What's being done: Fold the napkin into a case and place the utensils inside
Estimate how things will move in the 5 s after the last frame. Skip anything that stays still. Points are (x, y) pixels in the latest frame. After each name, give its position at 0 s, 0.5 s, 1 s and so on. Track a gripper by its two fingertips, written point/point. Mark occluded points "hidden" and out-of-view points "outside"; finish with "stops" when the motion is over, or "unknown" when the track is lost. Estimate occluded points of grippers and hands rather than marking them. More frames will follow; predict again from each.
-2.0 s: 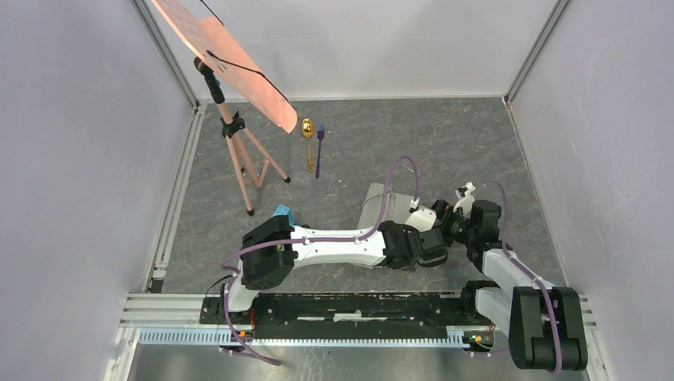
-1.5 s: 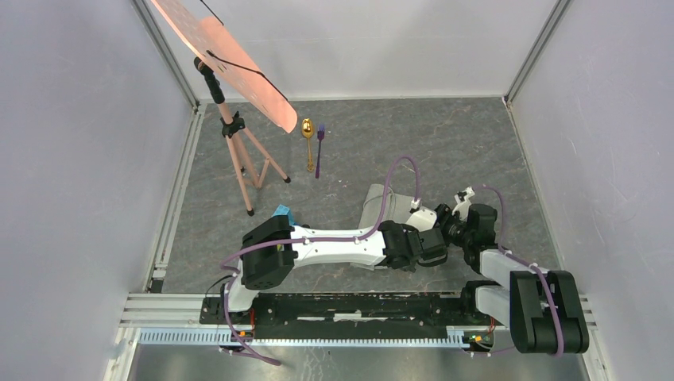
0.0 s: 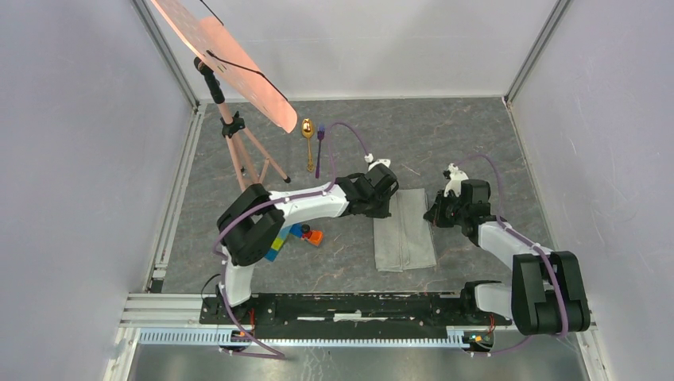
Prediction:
grey cloth napkin: (403, 229) (405, 228) (400, 230) (399, 228) (396, 228) (394, 227) stops
robot's left gripper: (388, 214)/(388, 214) (388, 216)/(388, 216) (390, 216)/(390, 216) (374, 212)/(383, 213) (375, 219)/(375, 219) (376, 219)/(376, 219) (375, 219)/(375, 219) (366, 205)/(383, 206) (372, 200)/(374, 200) (371, 198)/(373, 198) (375, 194)/(375, 194)
robot's right gripper: (425, 215)/(425, 215) (412, 207)/(412, 207) (394, 217)/(394, 217) (393, 218)/(393, 218) (389, 218)/(389, 218) (382, 219)/(382, 219) (379, 221)/(379, 221) (378, 220)/(378, 220) (375, 219)/(380, 220) (374, 205)/(388, 199) (382, 225)/(385, 224)

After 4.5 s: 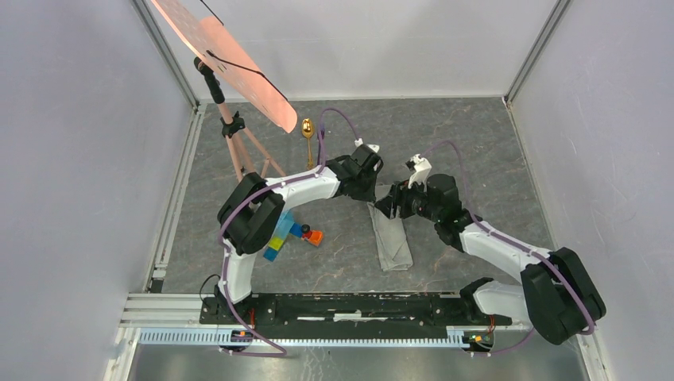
robot's left gripper: (370, 198)/(373, 199) (376, 193)/(376, 193) (382, 192)/(382, 192) (381, 192)/(381, 192) (381, 192)/(381, 192) (372, 188)/(382, 188) (361, 188)/(372, 189) (351, 202)/(362, 202) stops
robot's right gripper: (375, 204)/(388, 199) (382, 225)/(385, 224) (381, 226)/(384, 225) (378, 230)/(382, 230) (378, 231)/(390, 227) (379, 201)/(389, 197) (379, 203)/(391, 199) (372, 197)/(383, 193) (373, 198)/(381, 194) (375, 197)/(381, 194) (376, 192)/(376, 192)

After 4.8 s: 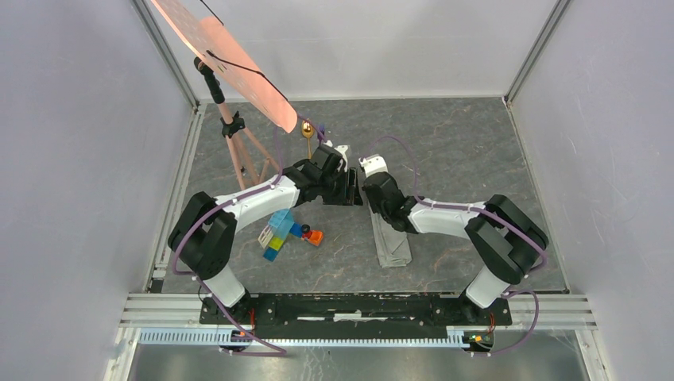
robot's left gripper: (347, 202)/(361, 203) (356, 198)/(366, 199) (371, 191)/(377, 194) (372, 191)/(376, 194) (373, 193)/(373, 193) (373, 193)/(373, 193) (373, 188)/(373, 188) (373, 191)/(373, 191) (371, 189)/(371, 189) (369, 192)/(369, 192) (366, 191)/(366, 191)

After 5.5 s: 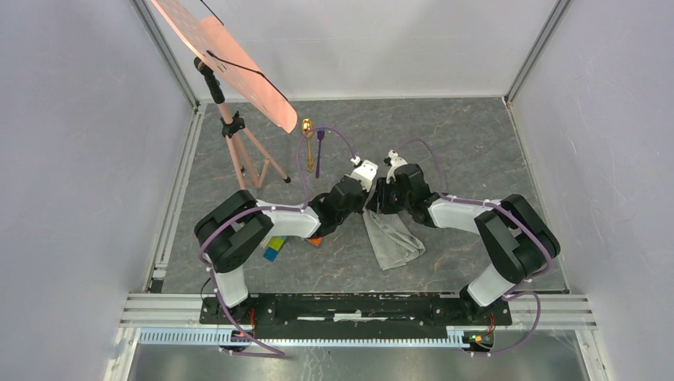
robot's left gripper: (364, 191)/(364, 191) (365, 192)/(365, 192) (364, 192)/(364, 192) (361, 195)/(361, 195) (359, 193)/(359, 193) (361, 194)/(361, 194) (347, 202)/(357, 205) (351, 216)/(360, 216) (356, 230)/(360, 229) (361, 228)/(361, 228) (363, 228)/(363, 228)
robot's right gripper: (368, 205)/(373, 205) (363, 201)/(369, 200) (363, 197)/(363, 197) (357, 201)/(357, 201) (361, 198)/(365, 199) (360, 202)/(360, 202) (361, 201)/(365, 201) (369, 216)/(377, 208) (371, 226)/(379, 216) (375, 225)/(376, 223) (366, 225)/(366, 225)

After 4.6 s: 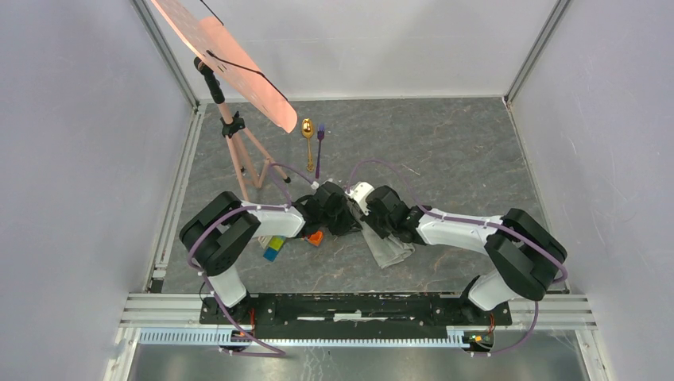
robot's left gripper: (361, 228)/(361, 228) (363, 228)/(363, 228) (347, 223)/(350, 222) (356, 201)/(356, 201) (355, 203)/(355, 203) (355, 203)/(355, 203) (354, 202)/(356, 202) (345, 194)/(347, 194) (345, 194)/(345, 194) (347, 193)/(347, 193) (350, 192)/(350, 192)
robot's right gripper: (375, 224)/(375, 224) (366, 227)/(366, 227) (366, 227)/(369, 225) (369, 225)/(369, 225) (362, 232)/(374, 223) (360, 240)/(372, 228) (370, 227)/(370, 227) stops

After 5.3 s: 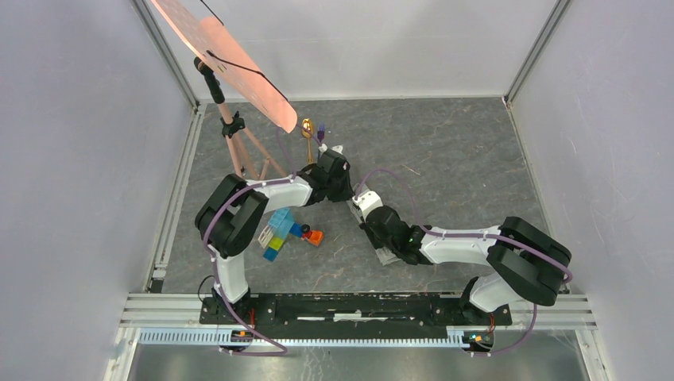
grey cloth napkin: (374, 224) (370, 227) (368, 230) (369, 233) (369, 236) (368, 237) (371, 231) (374, 225) (379, 219) (378, 216) (377, 214)
robot's left gripper: (355, 196)/(355, 196) (345, 193)/(353, 192) (329, 206)/(338, 207) (328, 206)/(338, 208) (349, 213)/(357, 214) (351, 206)/(359, 207) (352, 201)/(361, 202) (349, 198)/(358, 199) (353, 198)/(365, 198) (363, 193)/(376, 195) (361, 226)/(372, 228)
robot's right gripper: (370, 229)/(370, 229) (368, 230)/(368, 230) (347, 233)/(347, 233) (365, 240)/(365, 240) (383, 213)/(392, 212) (383, 252)/(383, 251) (382, 249)/(384, 247) (391, 253)/(394, 251) (404, 216)/(420, 211) (392, 244)/(405, 243) (390, 208)/(402, 207)

